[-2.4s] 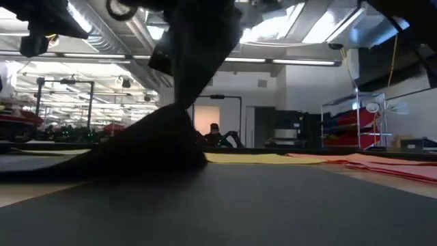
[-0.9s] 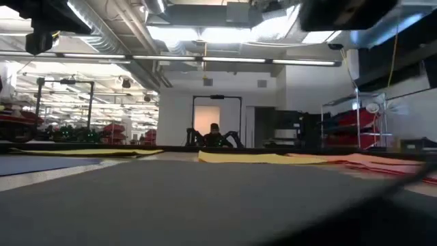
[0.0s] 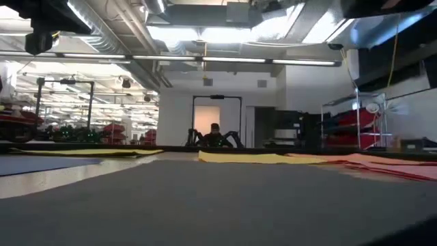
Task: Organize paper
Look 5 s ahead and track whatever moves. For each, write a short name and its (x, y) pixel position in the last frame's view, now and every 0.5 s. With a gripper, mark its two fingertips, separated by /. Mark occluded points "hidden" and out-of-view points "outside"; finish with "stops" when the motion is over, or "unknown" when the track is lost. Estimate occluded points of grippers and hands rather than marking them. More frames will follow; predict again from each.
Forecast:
left gripper: (92, 31)/(89, 33) (91, 32)/(89, 34) (91, 32)/(89, 34) (91, 32)/(89, 34) (91, 32)/(89, 34) (89, 31)/(87, 33) (90, 30)/(88, 32) (93, 30)/(91, 32) (96, 30)/(94, 32) (89, 44)/(86, 46) (86, 50)/(83, 52)
right gripper: outside outside outside outside outside outside (196, 99)/(200, 100) (204, 105)/(207, 106) (212, 111)/(215, 113) (227, 134)/(230, 135) (231, 143)/(234, 143)

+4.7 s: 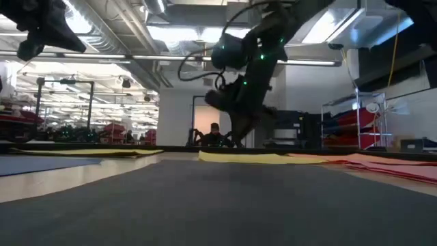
yellow paper stack: (258, 159) (256, 158) (253, 158) (251, 158) (250, 158) (248, 158) (242, 158) stops
right gripper: (233, 143)/(236, 143) (230, 143)/(233, 143) (227, 142)/(230, 143) (231, 147)/(234, 147) (239, 154)/(243, 154) (243, 159)/(246, 159) (239, 156)/(242, 156) (219, 134)/(223, 135) (170, 102)/(175, 105) (131, 110)/(138, 113) (125, 136)/(130, 138)

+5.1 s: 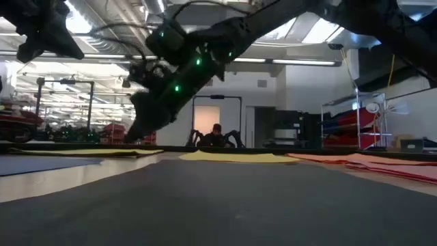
yellow paper sheet: (89, 152) (89, 152) (89, 152) (129, 146) (170, 140) (196, 136) (200, 134) (210, 133) (241, 137) (264, 141) (261, 142)
right gripper: (124, 141)/(128, 143) (125, 148)/(129, 150) (126, 155)/(130, 157) (165, 136)/(169, 137) (204, 117)/(207, 117) (229, 104)/(233, 104) (234, 100)/(237, 100) (242, 98)/(246, 98) (265, 104)/(268, 104) (280, 108)/(283, 108) (271, 108)/(275, 108)

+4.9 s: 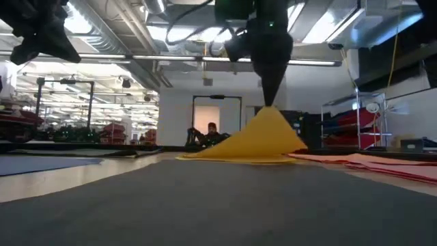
yellow paper sheet: (257, 141) (277, 146) (267, 148) (259, 152) (247, 156) (241, 157) (241, 157) (241, 157) (241, 157) (239, 157) (237, 157)
left gripper: (81, 60)/(79, 63) (81, 60)/(79, 63) (81, 60)/(79, 63) (81, 60)/(79, 63) (81, 60)/(78, 63) (89, 54)/(86, 57) (117, 55)/(114, 58) (158, 89)/(155, 92) (180, 125)/(177, 127) (185, 125)/(182, 127) (182, 132)/(180, 135)
right gripper: (267, 106)/(270, 106) (290, 115)/(294, 115) (281, 122)/(285, 122) (278, 133)/(282, 133) (272, 139)/(279, 139) (265, 126)/(271, 127) (267, 117)/(271, 117) (288, 131)/(291, 131) (301, 147)/(305, 147) (290, 153)/(293, 154) (285, 148)/(289, 148)

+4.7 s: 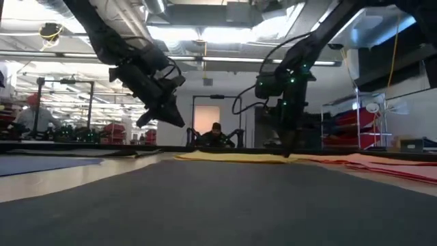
left gripper: (184, 124)/(182, 127) (181, 137)/(178, 140) (185, 146)/(182, 149) (185, 152)/(182, 154) (187, 152)/(184, 154) (187, 152)/(184, 154) (187, 152)/(184, 154) (187, 152)/(184, 154) (184, 148)/(180, 150) (177, 145)/(173, 147) (167, 154)/(163, 155)
right gripper: (284, 157)/(287, 157) (286, 142)/(290, 142) (288, 155)/(291, 155) (286, 158)/(290, 158) (279, 154)/(283, 154) (283, 146)/(287, 146) (283, 157)/(286, 157) (274, 156)/(278, 156) (275, 149)/(279, 149) (283, 143)/(287, 143) (293, 156)/(297, 156)

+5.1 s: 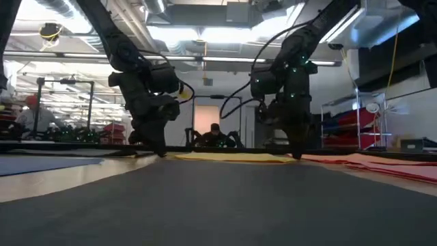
black paper sheet: (82, 153) (82, 153) (82, 153) (82, 153) (82, 153) (82, 153) (82, 153) (82, 153) (82, 152) (109, 128) (109, 101)
left gripper: (165, 156)/(161, 157) (175, 156)/(171, 157) (174, 156)/(170, 157) (175, 141)/(173, 143) (173, 115)/(171, 118) (155, 121)/(152, 123) (136, 127)/(132, 129) (130, 139)/(127, 140) (125, 150)/(121, 150) (148, 88)/(144, 89) (153, 17)/(148, 18)
right gripper: (295, 159)/(299, 159) (287, 158)/(291, 158) (286, 158)/(290, 158) (287, 153)/(291, 153) (271, 136)/(274, 137) (262, 128)/(266, 129) (253, 120)/(257, 121) (253, 120)/(257, 121) (253, 120)/(257, 121) (255, 114)/(258, 115) (268, 94)/(271, 96)

